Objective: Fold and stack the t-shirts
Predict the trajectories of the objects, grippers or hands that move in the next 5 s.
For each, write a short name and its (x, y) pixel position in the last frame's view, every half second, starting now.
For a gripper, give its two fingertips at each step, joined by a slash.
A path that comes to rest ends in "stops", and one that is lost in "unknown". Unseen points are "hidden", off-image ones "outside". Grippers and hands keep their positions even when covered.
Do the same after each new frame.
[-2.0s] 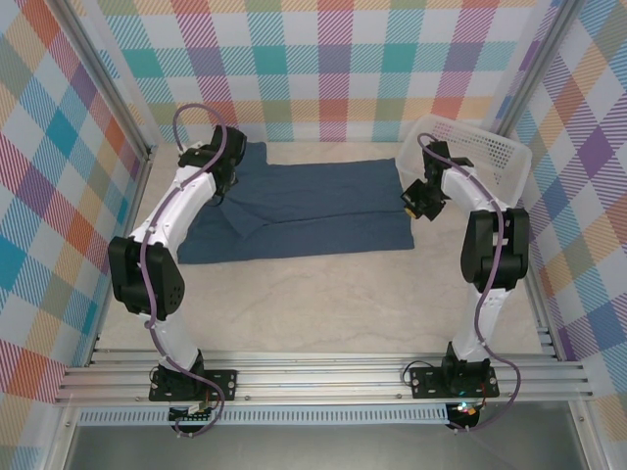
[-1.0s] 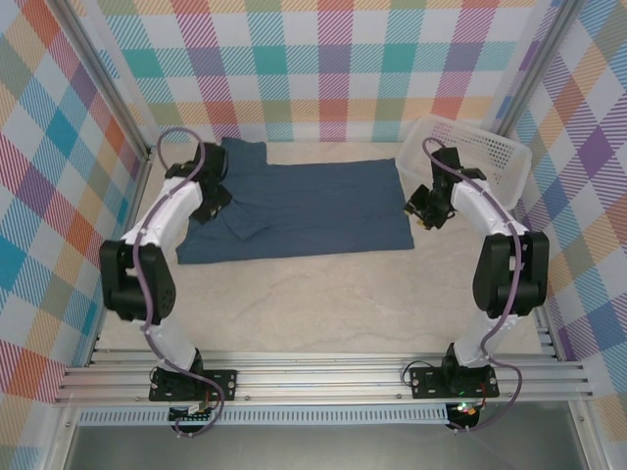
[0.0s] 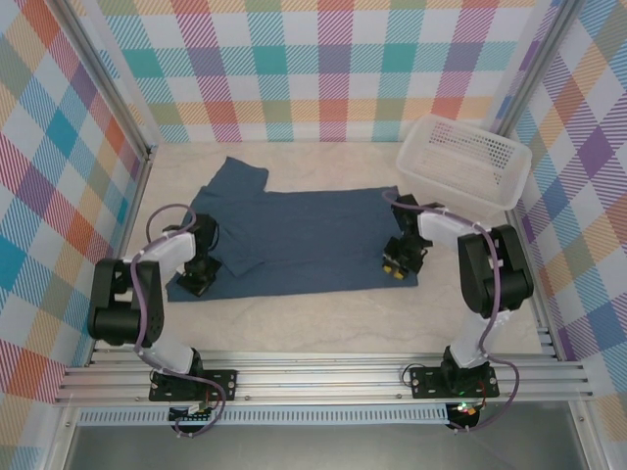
dark blue t-shirt: (289, 239) (296, 251) (298, 254) (298, 254) (298, 254) (298, 253) (299, 252) (300, 252) (300, 252) (300, 252) (294, 257)
robot's left gripper: (202, 289)/(202, 289) (205, 292)/(210, 286) (234, 288)/(242, 279) (242, 283)/(243, 282) (253, 258)/(253, 258) (268, 244)/(268, 244) (285, 239)/(288, 239) (245, 229)/(253, 226) (238, 232)/(247, 226) (217, 234)/(229, 224) (206, 284)/(215, 276)
robot's right gripper: (390, 271)/(395, 274) (396, 288)/(410, 295) (397, 267)/(411, 276) (398, 270)/(411, 278) (397, 270)/(411, 278) (397, 272)/(410, 280) (396, 273)/(409, 281) (398, 276)/(408, 283) (396, 276)/(407, 283) (397, 279)/(407, 286) (395, 292)/(406, 299)

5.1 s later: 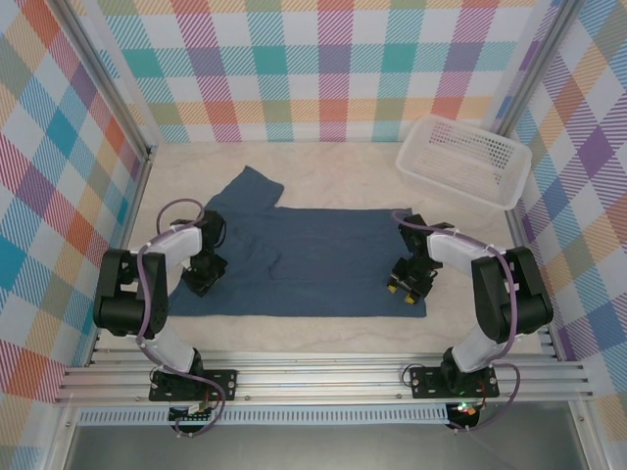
dark blue t-shirt: (293, 258) (290, 272) (289, 276) (289, 276) (289, 276) (289, 276) (289, 276) (289, 276) (289, 277) (291, 284) (293, 290)
robot's left gripper: (202, 292)/(211, 283) (193, 312)/(202, 302) (188, 267)/(200, 253) (223, 211)/(235, 201) (223, 196)/(235, 186) (223, 185)/(235, 175) (227, 182)/(238, 174) (228, 183)/(237, 176) (235, 183)/(235, 183) (224, 184)/(225, 184) (196, 230)/(196, 230)
robot's right gripper: (395, 292)/(405, 299) (393, 308)/(404, 316) (400, 263)/(416, 274) (405, 216)/(416, 224) (403, 218)/(411, 223) (409, 222)/(409, 222) (402, 221)/(402, 221) (399, 222)/(399, 222) (400, 224)/(400, 224) (402, 221)/(402, 221) (409, 226)/(409, 226)

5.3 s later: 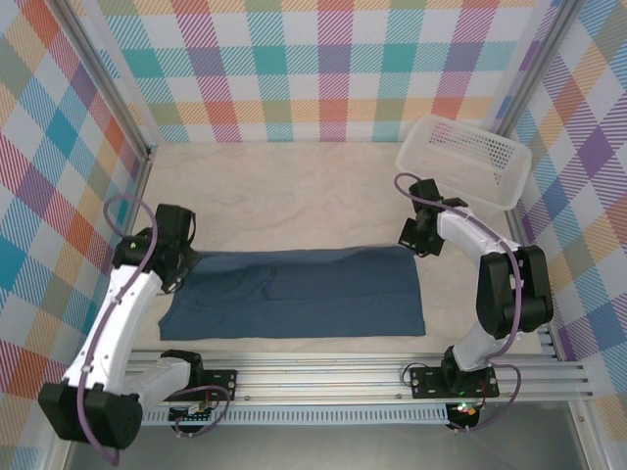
robot's left gripper: (178, 269)/(178, 268) (171, 298)/(171, 298) (174, 310)/(174, 310) (179, 317)/(179, 317) (172, 319)/(181, 309) (173, 284)/(177, 280) (187, 299)/(193, 292) (188, 308)/(197, 300) (191, 303)/(197, 297) stops
robot's right gripper: (414, 247)/(414, 247) (418, 263)/(418, 263) (421, 277)/(421, 277) (421, 281)/(421, 281) (421, 277)/(432, 282) (402, 278)/(405, 280) (409, 295)/(410, 296) stops

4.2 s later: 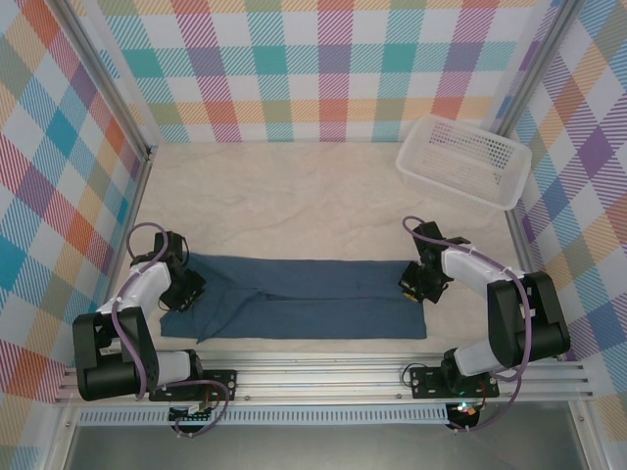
robot's left gripper: (192, 301)/(196, 297) (191, 301)/(197, 295) (194, 298)/(200, 293) (195, 303)/(202, 298) (198, 301)/(204, 295) (198, 300)/(199, 300) (192, 284)/(192, 284) (190, 286)/(190, 286) (185, 279)/(198, 270) (225, 279)/(234, 273) (230, 293)/(238, 287)
robot's right gripper: (409, 295)/(410, 296) (409, 295)/(410, 296) (409, 295)/(409, 296) (409, 295)/(409, 295) (409, 295)/(409, 295) (409, 295)/(409, 295) (408, 294)/(409, 294) (408, 294)/(408, 294) (407, 286)/(414, 290) (407, 278)/(413, 282) (407, 278)/(413, 281)

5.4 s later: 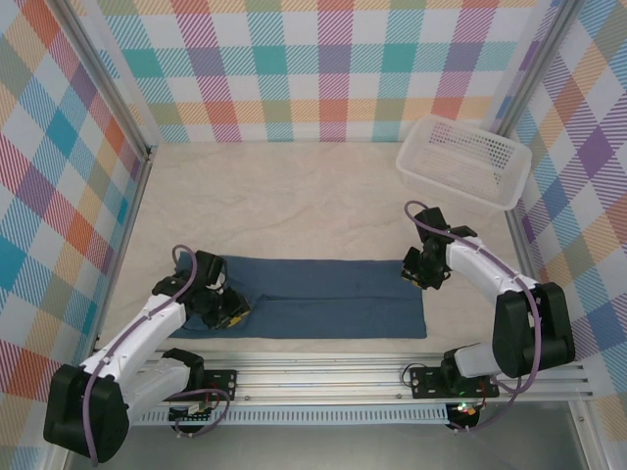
dark blue t-shirt: (293, 299) (293, 299) (293, 299) (293, 299) (293, 299) (293, 299) (293, 299) (307, 278) (324, 251) (329, 245) (319, 243)
robot's left gripper: (239, 317)/(246, 312) (231, 312)/(238, 307) (254, 314)/(260, 310) (249, 304)/(257, 300) (250, 312)/(261, 306) (258, 318)/(268, 314) (254, 298)/(266, 292) (220, 302)/(225, 295) (259, 206)/(263, 201) (313, 181)/(317, 175) (311, 176)/(315, 168)
robot's right gripper: (407, 277)/(413, 281) (408, 277)/(414, 281) (408, 276)/(414, 280) (408, 276)/(414, 279) (408, 276)/(414, 280) (408, 277)/(414, 280) (407, 272)/(412, 275) (396, 276)/(399, 277) (397, 283)/(400, 285) (355, 310)/(359, 313) (334, 312)/(338, 315)

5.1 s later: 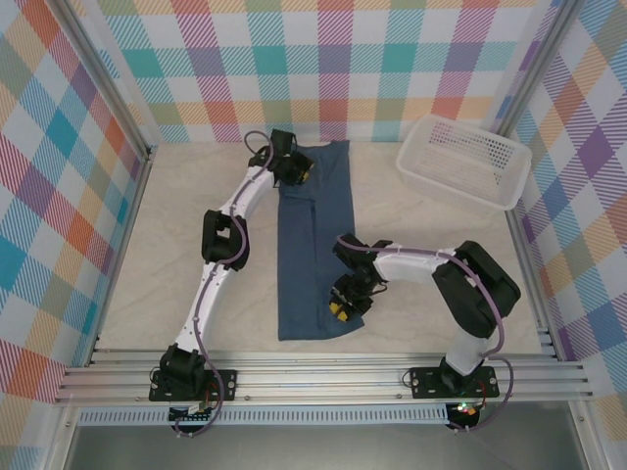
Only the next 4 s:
robot's left gripper: (305, 173)/(309, 166) (296, 171)/(304, 158) (256, 215)/(268, 202) (264, 344)/(279, 333) (266, 342)/(280, 333) (271, 339)/(282, 332) (295, 317)/(300, 313) (285, 322)/(292, 317) (285, 328)/(285, 328)
robot's right gripper: (336, 313)/(340, 317) (340, 303)/(348, 313) (366, 279)/(382, 286) (358, 325)/(372, 331) (357, 326)/(367, 331) (357, 327)/(365, 331) (356, 328)/(363, 332) (351, 325)/(351, 325) (351, 324)/(351, 324)

